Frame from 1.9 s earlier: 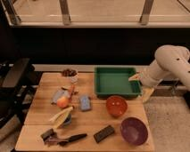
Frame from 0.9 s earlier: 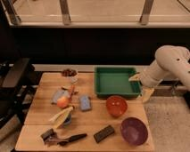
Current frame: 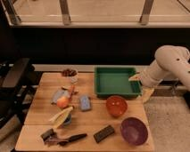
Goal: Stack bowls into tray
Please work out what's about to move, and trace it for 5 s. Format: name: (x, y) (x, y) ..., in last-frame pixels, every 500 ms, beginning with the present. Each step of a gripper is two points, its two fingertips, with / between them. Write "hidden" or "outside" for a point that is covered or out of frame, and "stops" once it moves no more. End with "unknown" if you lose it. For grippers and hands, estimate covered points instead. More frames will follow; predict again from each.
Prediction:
red bowl: (117, 106) (117, 106) (117, 106) (117, 106) (117, 106) (117, 106) (117, 106) (117, 105) (119, 101) (123, 99) (129, 108)
robot's right gripper: (142, 102)/(131, 82) (142, 101)/(127, 84) (139, 104)/(122, 89) (135, 108)/(119, 93) (133, 111)/(118, 97) (133, 115)/(117, 101) (129, 119)/(114, 105) (124, 116)/(117, 109) (125, 108)/(124, 107) (131, 108)/(130, 107) (141, 122)/(135, 115)

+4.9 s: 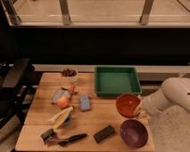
red bowl: (129, 106) (131, 116) (134, 126) (137, 137) (137, 137) (137, 137) (137, 137) (137, 136) (135, 132) (137, 122) (142, 104)
purple bowl: (134, 133) (135, 135) (136, 136) (137, 138) (137, 138) (137, 138) (137, 138) (136, 137) (135, 133) (137, 123) (142, 105)
robot's right gripper: (138, 118)/(135, 114) (149, 135)/(135, 117) (152, 144)/(133, 121) (152, 145)/(133, 121) (152, 146)/(133, 122) outside/(135, 129) outside/(135, 135) outside/(133, 140) (141, 150)/(136, 145) (143, 136)/(142, 134) (146, 117)/(145, 116)

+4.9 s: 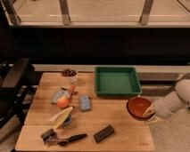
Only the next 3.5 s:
red bowl: (141, 108) (147, 88) (148, 87) (141, 82) (133, 75) (124, 75) (117, 80) (116, 83)
purple bowl: (140, 109) (147, 90) (147, 89) (141, 83) (132, 77) (124, 77) (117, 81) (116, 84)
robot's right gripper: (145, 121)/(144, 120) (151, 101)/(150, 100) (151, 98)/(151, 97) (148, 94)/(147, 92) (138, 86)/(137, 84) (132, 88)/(126, 80) (128, 93)/(118, 78) (123, 93)/(113, 77)

